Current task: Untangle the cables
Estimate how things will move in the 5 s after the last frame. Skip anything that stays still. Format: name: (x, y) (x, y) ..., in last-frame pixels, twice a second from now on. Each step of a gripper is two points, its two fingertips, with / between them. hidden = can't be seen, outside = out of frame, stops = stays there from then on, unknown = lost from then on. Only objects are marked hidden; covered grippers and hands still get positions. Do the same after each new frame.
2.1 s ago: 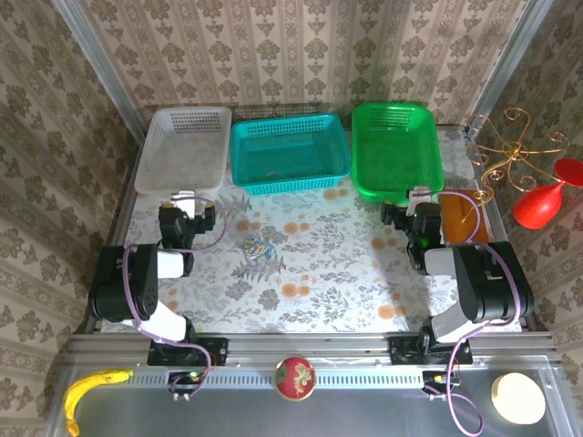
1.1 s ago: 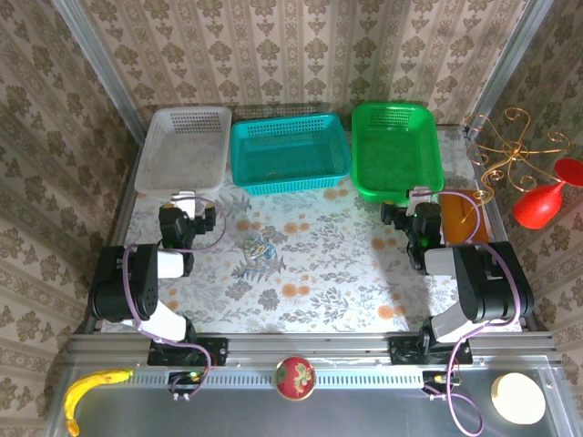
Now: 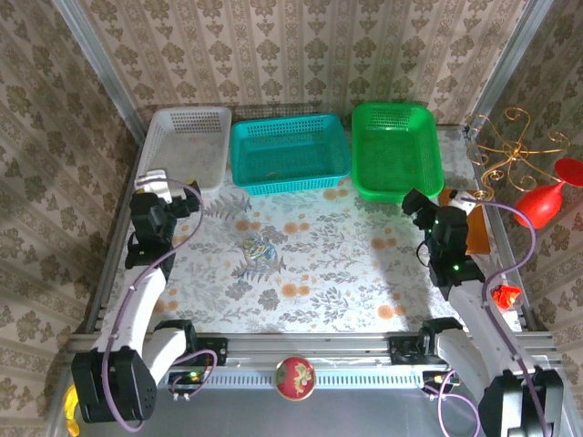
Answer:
yellow cable: (259, 249) (259, 249) (259, 249) (259, 249) hidden (262, 249) (262, 248) (263, 247) (271, 242) (281, 236) (286, 235)
blue cable: (261, 254) (261, 254) (261, 254) (261, 254) (261, 254) (263, 254) (264, 254) (264, 253) (272, 248) (282, 241) (287, 242)
blue cable: (262, 250) (262, 250) (262, 250) (262, 250) (263, 251) (265, 251) (265, 251) (265, 250) (271, 246) (280, 240) (284, 241)
white cable: (258, 249) (258, 249) (258, 249) (258, 249) hidden (262, 249) (262, 249) (262, 249) (269, 245) (279, 240) (283, 241)
yellow cable: (257, 251) (257, 251) (257, 251) (257, 251) hidden (261, 252) (261, 252) (261, 251) (269, 248) (279, 243) (282, 244)
robot's left gripper: (153, 187)/(189, 182) (217, 210)/(247, 210) (227, 215)/(257, 214) (253, 228)/(282, 231) (268, 223)/(297, 227) (226, 240)/(254, 233) (224, 239)/(251, 230) (225, 238)/(251, 229) (226, 238)/(252, 230) (238, 233)/(265, 233) (258, 233)/(284, 241)
robot's right gripper: (417, 192)/(444, 210) (345, 230)/(367, 235) (329, 249)/(354, 250) (327, 253)/(349, 254) (322, 247)/(343, 248) (292, 243)/(307, 244) (278, 240)/(291, 245) (273, 233)/(281, 239) (283, 235)/(284, 235) (282, 211)/(283, 211) (288, 223)/(289, 224)

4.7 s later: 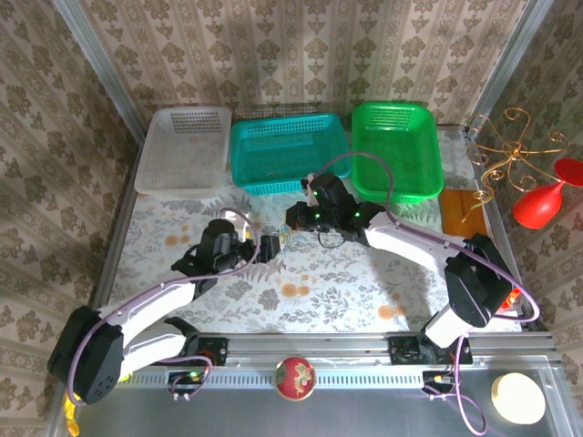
yellow cable: (284, 234) (287, 236) (290, 233) (311, 183) (323, 169) (319, 156) (308, 151) (285, 158) (274, 161) stops
blue cable: (285, 240) (288, 243) (289, 242) (295, 244) stops
robot's left gripper: (250, 234)/(277, 238) (263, 232)/(290, 241) (286, 234)/(293, 237) (284, 239)/(289, 241) (281, 237)/(294, 241) (262, 213)/(289, 217) (241, 217)/(268, 214) (238, 223)/(265, 218) (234, 226)/(261, 221) (242, 240)/(270, 237) (275, 241)/(295, 243)
robot's right gripper: (287, 218)/(287, 218) (289, 225)/(289, 225) (289, 223)/(290, 224) (317, 163)/(317, 163) (341, 137)/(342, 138) (334, 135)/(335, 135) (309, 107)/(309, 107) (283, 118)/(297, 121) (291, 161)/(306, 162) (315, 235)/(328, 237) (322, 238)/(334, 242)

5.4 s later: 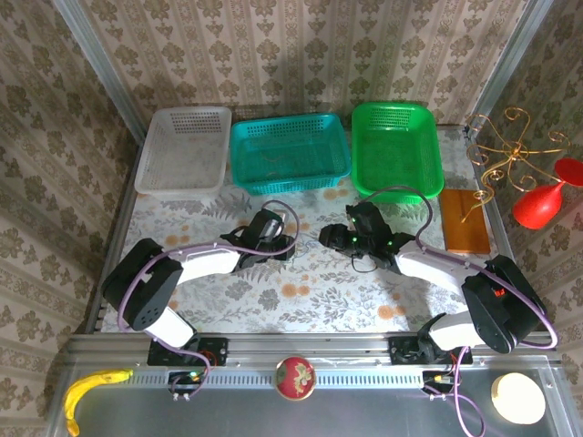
blue cable: (297, 245) (295, 240) (292, 236) (293, 230) (293, 227) (294, 228) (295, 226) (301, 228) (304, 230) (302, 225) (304, 198)
blue cable: (290, 245) (289, 241) (288, 237) (287, 230) (288, 227) (287, 230) (284, 237) (289, 242) (296, 243) (295, 244) (289, 249)
white cable: (283, 248) (284, 246) (284, 244) (284, 238) (285, 234) (284, 237) (280, 245) (285, 250) (291, 252) stops
yellow cable: (284, 253) (284, 251) (283, 249) (284, 242) (285, 239) (284, 242) (280, 251) (284, 255) (291, 257) stops
robot's left gripper: (284, 243)/(292, 244) (285, 238)/(286, 239) (284, 235)/(284, 235) (282, 226)/(283, 226) (283, 223)/(283, 223) (282, 226)/(283, 226) (278, 233)/(279, 233) (267, 241)/(288, 243) (267, 234)/(292, 241) (287, 237)/(304, 243) (287, 245)/(297, 249)
robot's right gripper: (321, 237)/(333, 242) (314, 236)/(326, 243) (309, 234)/(321, 244) (308, 226)/(318, 243) (307, 218)/(311, 236) (308, 219)/(308, 220) (317, 207)/(317, 207) (313, 199)/(314, 199) (311, 201)/(311, 201) (306, 194)/(306, 195) (323, 141)/(323, 141)

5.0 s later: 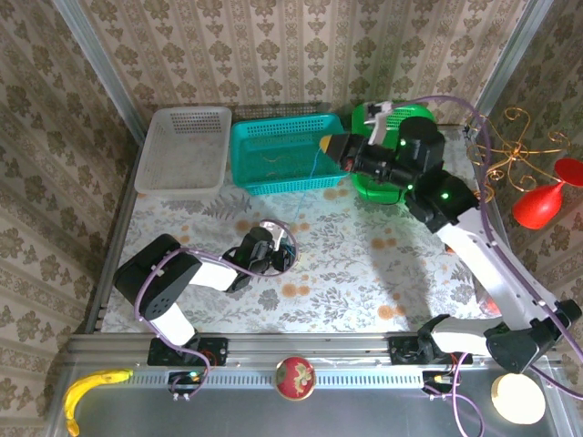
blue cable: (304, 198) (328, 179) (353, 164) (358, 156) (362, 147) (378, 135) (372, 129) (378, 143) (380, 153) (381, 156) (381, 159)
robot's left gripper: (287, 245)/(297, 249) (287, 245)/(297, 248) (287, 245)/(297, 248) (288, 245)/(297, 249) (285, 231)/(309, 239) (274, 223)/(300, 230) (266, 216)/(292, 221) (262, 215)/(289, 220) (263, 216)/(289, 219) (261, 220)/(287, 223) (244, 234)/(271, 232)
robot's right gripper: (322, 142)/(322, 142) (357, 112)/(357, 113) (409, 59)/(410, 60) (425, 39)/(425, 40) (412, 56)/(412, 57) (393, 62)/(394, 63) (399, 45)/(400, 45) (400, 56)/(401, 57) (396, 83)/(396, 83) (382, 80)/(404, 86) (320, 168)/(339, 167)

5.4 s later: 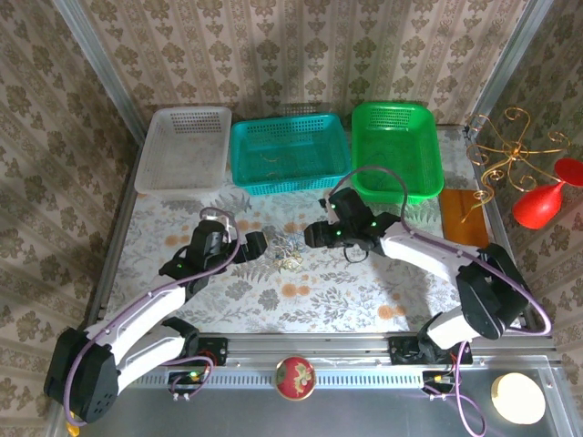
blue cable: (292, 244) (293, 244) (293, 242) (294, 236) (300, 221) (309, 211) (327, 219) (329, 207) (346, 160) (374, 158) (377, 166)
robot's left gripper: (236, 244)/(262, 238) (241, 248)/(267, 242) (257, 244)/(285, 243) (266, 246)/(281, 247) (273, 244)/(275, 244) (277, 246)/(289, 246) (271, 236)/(296, 239) (274, 223)/(298, 230) (278, 219)/(302, 225) (264, 219)/(291, 223) (257, 225)/(284, 227)
robot's right gripper: (308, 237)/(323, 235) (300, 245)/(310, 244) (302, 233)/(302, 233) (302, 227)/(303, 227) (318, 188)/(318, 188) (330, 183)/(331, 183) (330, 189)/(330, 189) (328, 194)/(329, 194) (358, 141)/(359, 141) (383, 121)/(402, 125) (354, 149)/(373, 151)

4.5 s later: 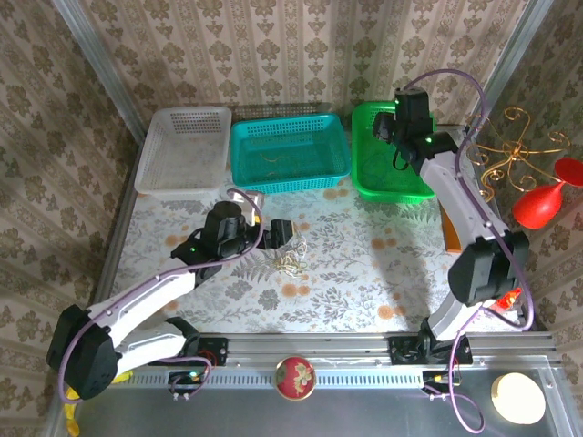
white cable: (293, 251) (293, 251) (293, 251) (293, 251) (293, 251) (293, 250) (293, 249) (294, 244) (298, 223) (276, 181) (240, 117)
yellow cable: (291, 264) (291, 264) (291, 264) (291, 264) (291, 264) (292, 263) (293, 261) (296, 261) (305, 261) stops
robot's left gripper: (264, 219)/(291, 224) (257, 225)/(284, 227) (250, 239)/(272, 236) (267, 254)/(285, 252) (280, 250)/(283, 250) (284, 230)/(285, 230) (290, 228)/(291, 228) (297, 226)/(298, 226) (287, 177)/(288, 177) (255, 118)/(256, 118) (214, 83)/(214, 83)
robot's right gripper: (383, 121)/(402, 125) (355, 147)/(374, 150) (320, 231)/(334, 231) (316, 251)/(330, 250) (319, 252)/(333, 251) (317, 250)/(332, 248) (291, 258)/(306, 250) (293, 244)/(300, 241) (309, 252)/(313, 251) (314, 258)/(319, 257) (313, 259)/(318, 258)

